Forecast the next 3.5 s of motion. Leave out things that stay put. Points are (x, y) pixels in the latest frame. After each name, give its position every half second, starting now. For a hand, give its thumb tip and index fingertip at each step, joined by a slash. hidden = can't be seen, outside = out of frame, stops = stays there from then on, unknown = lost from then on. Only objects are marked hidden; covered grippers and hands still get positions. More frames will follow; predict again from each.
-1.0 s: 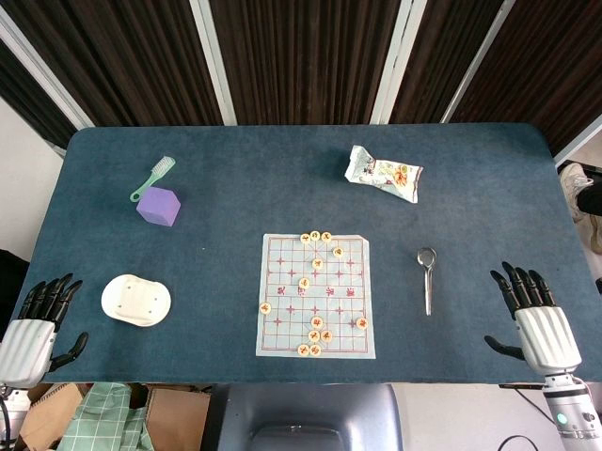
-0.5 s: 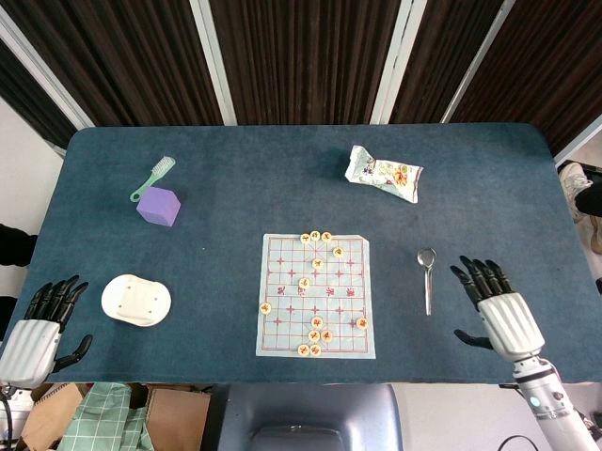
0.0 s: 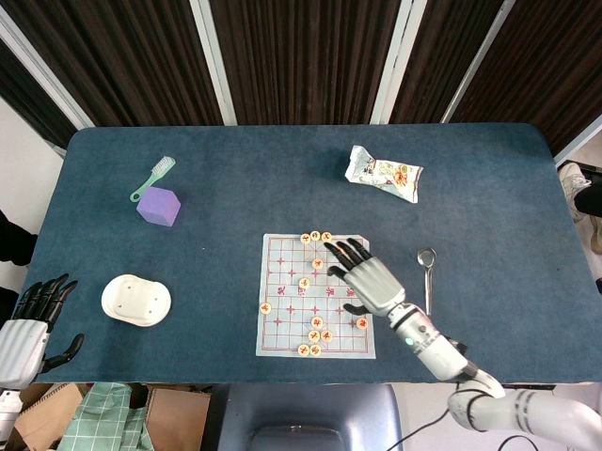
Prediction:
round wooden Chinese chess piece: (304, 283) (304, 283) (304, 283) (304, 284) (305, 282) (324, 274) (329, 273) (328, 273)
right robot hand: (344, 306)/(328, 273) (315, 295)/(304, 273) (307, 292)/(298, 275) (305, 292)/(298, 278) (306, 290)/(300, 277) (324, 281)/(318, 268) stops

